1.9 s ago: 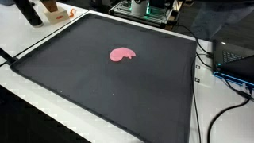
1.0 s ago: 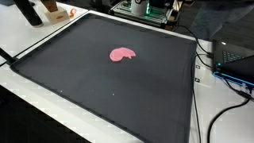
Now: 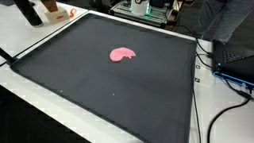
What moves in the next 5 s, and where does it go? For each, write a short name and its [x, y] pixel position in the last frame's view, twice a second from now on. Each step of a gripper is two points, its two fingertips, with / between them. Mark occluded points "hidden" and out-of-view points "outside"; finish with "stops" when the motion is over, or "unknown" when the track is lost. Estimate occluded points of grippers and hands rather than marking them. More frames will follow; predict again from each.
wooden hand roller: hidden hidden hidden hidden [106, 10] [104, 16] [102, 24] [101, 28] [100, 32] [100, 36] [102, 37]
gripper: outside outside outside outside outside outside [89, 9]/[96, 6] [87, 16]/[93, 14] [87, 21]/[93, 18] [88, 24]/[94, 21] [90, 26]/[96, 23]

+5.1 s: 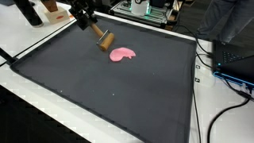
wooden hand roller: [102, 37] [101, 38] [98, 40] [101, 37] [111, 34] [119, 32] [123, 31] [125, 30] [131, 30] [138, 35] [141, 44]
gripper: [90, 26]/[96, 23] [89, 26]/[95, 23] [86, 26]/[93, 25] [88, 21]/[97, 20] [97, 14]/[108, 15] [113, 9]/[125, 11] [114, 8]/[126, 10] [118, 7]/[130, 10] [135, 1]/[146, 8] [146, 14]/[155, 21] [150, 26]/[158, 33]

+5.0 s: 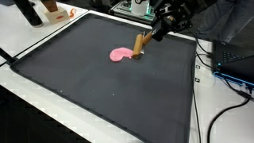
wooden hand roller: [141, 44] [139, 50] [137, 53] [135, 53] [135, 54] [136, 54] [135, 53] [132, 49] [125, 40] [115, 27] [110, 20]
gripper: [150, 26]/[158, 33] [150, 33]/[157, 41] [147, 36]/[154, 45] [145, 37]/[152, 45] [145, 37]/[152, 45] [145, 37]/[153, 45] [144, 35]/[152, 44] [137, 30]/[147, 38] [125, 12]/[136, 21] outside/[122, 1] outside

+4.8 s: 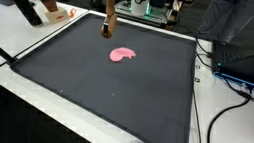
wooden hand roller: [109, 20] [112, 19] [114, 18] [118, 21] [126, 32] [133, 43] [132, 45] [131, 47] [131, 48] [129, 48] [128, 49]
gripper: outside outside outside outside [123, 18]/[133, 16] [126, 29]/[135, 26] [125, 33]/[133, 31] [124, 33]/[132, 31] [123, 34]/[132, 32] [122, 34]/[130, 32] [121, 34]/[129, 33]

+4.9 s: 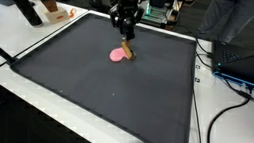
wooden hand roller: [129, 49] [126, 49] [123, 50] [119, 51] [114, 52] [112, 52] [109, 52] [106, 48] [103, 42] [103, 31] [117, 17]
gripper: [121, 34]/[130, 33] [119, 34]/[128, 33] [116, 35]/[125, 33] [111, 35]/[120, 34] [105, 36]/[115, 35] [104, 36]/[114, 36] [101, 35]/[111, 36] [98, 34]/[109, 34] [94, 25]/[105, 27] [93, 5]/[106, 8] outside

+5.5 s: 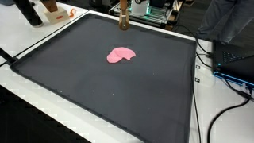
wooden hand roller: [124, 14] [124, 14] [121, 15] [117, 17] [108, 20] [102, 27] [97, 31] [95, 33] [93, 35] stops
gripper: outside outside outside outside outside [88, 10]/[97, 7] [83, 18]/[91, 15] [80, 21]/[88, 19] [79, 23]/[86, 21] [79, 23]/[86, 20] [78, 21]/[86, 18]

